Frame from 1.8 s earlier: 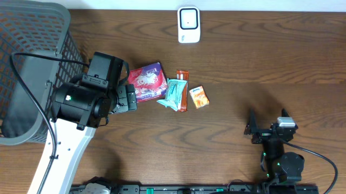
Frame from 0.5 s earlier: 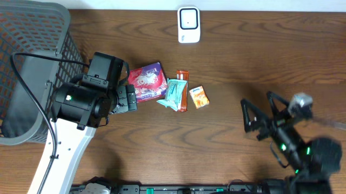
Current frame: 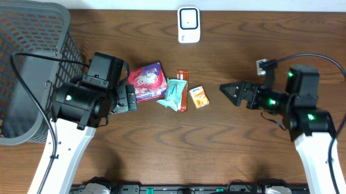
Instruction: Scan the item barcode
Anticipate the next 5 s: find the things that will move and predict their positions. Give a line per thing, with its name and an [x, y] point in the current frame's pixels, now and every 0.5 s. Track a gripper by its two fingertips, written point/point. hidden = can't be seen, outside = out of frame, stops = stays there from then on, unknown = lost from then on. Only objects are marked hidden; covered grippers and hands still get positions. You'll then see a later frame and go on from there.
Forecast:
small orange box: [200, 97] [200, 97] [200, 97] [200, 97] [200, 97] [200, 97] [200, 97] [200, 97] [199, 97] [199, 97] [207, 92]
right gripper: [220, 88]/[221, 86] [203, 95]/[204, 93] [204, 91]/[204, 89] [204, 87]/[204, 84] [204, 83]/[203, 80] [198, 90]/[197, 86] [194, 94]/[193, 89] [197, 96]/[195, 90] [200, 97]/[197, 89] [199, 98]/[196, 90] [208, 92]/[205, 86]

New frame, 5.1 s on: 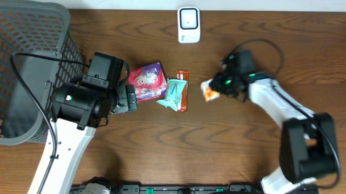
small orange box: [210, 90] [215, 89] [220, 88] hidden hidden hidden hidden hidden hidden hidden [334, 75]
right gripper: [212, 89]/[209, 84] [215, 90]/[213, 83] [219, 91]/[217, 82] [219, 86]/[217, 76] [219, 78]/[217, 68] [218, 71]/[217, 61] [207, 56]/[206, 47] [196, 41]/[195, 33] [185, 27]/[184, 18] [263, 26]/[262, 17] [320, 56]/[317, 51]

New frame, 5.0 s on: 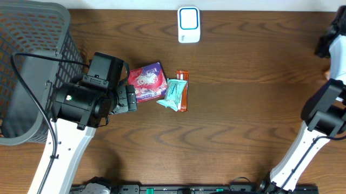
small orange box: [334, 75] hidden hidden [342, 77] stops
teal packet: [174, 94] [174, 94] [174, 94] [174, 94] [174, 94] [174, 94] [175, 94] [182, 91] [215, 81] [238, 85] [237, 91]
orange snack bar: [182, 91] [182, 91] [182, 91] [183, 91] [185, 90] [185, 90] [185, 90] [188, 89] [195, 89] stops
right gripper: [320, 56]/[317, 51] [292, 31]/[292, 22] [227, 61]/[236, 56] [177, 86]/[191, 85] [183, 91]/[189, 88] [176, 86]/[189, 84] [171, 83]/[187, 82] [180, 87]/[187, 86] [213, 74]/[219, 73] [233, 79]/[240, 79] [226, 82]/[237, 80]

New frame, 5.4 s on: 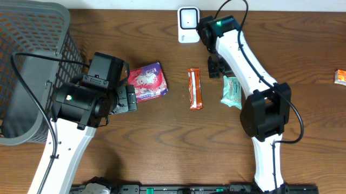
teal packet: [232, 92] [232, 93] [221, 86] [213, 81] [220, 85] [227, 89] [236, 95] [240, 98] [231, 96] [218, 89] [214, 86]
right gripper: [214, 77]/[231, 75] [220, 92]/[231, 90] [214, 89]/[220, 86] [210, 82]/[214, 79] [220, 82]/[224, 78] [229, 82]/[234, 77] [229, 81]/[245, 80] [229, 87]/[250, 88] [224, 93]/[237, 93] [214, 88]/[218, 87] [207, 86]/[214, 83]

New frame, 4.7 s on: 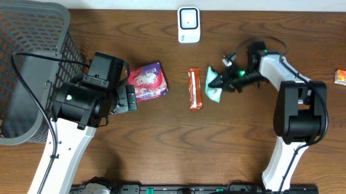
teal packet: [214, 85] [214, 88] [214, 92] [214, 94] [214, 94] [212, 92] [221, 90] [229, 88] [234, 90] stops
right gripper: [208, 86]/[211, 82] [206, 86]/[216, 83] [205, 86]/[220, 84] [209, 84]/[228, 83] [217, 96]/[207, 90] [212, 93]/[210, 91] [207, 95]/[212, 92] [202, 97]/[214, 94] [211, 74]/[236, 73] [211, 86]/[236, 81] [219, 94]/[234, 91]

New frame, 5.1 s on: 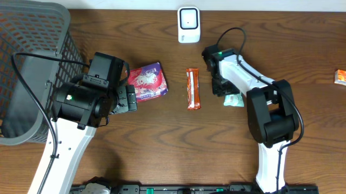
teal packet: [234, 91] [215, 80] [211, 88] [209, 77] [207, 67] [204, 56] [200, 41] [196, 25] [192, 15] [199, 15] [247, 26]
right gripper: [222, 95]/[234, 93] [210, 82]/[214, 79] [209, 89]/[211, 86] [208, 79]/[210, 75] [207, 68]/[210, 64] [207, 58]/[209, 53] [201, 43]/[202, 39] [195, 29]/[195, 26] [190, 20]/[189, 17] [197, 20]/[196, 16] [247, 31]/[247, 27]

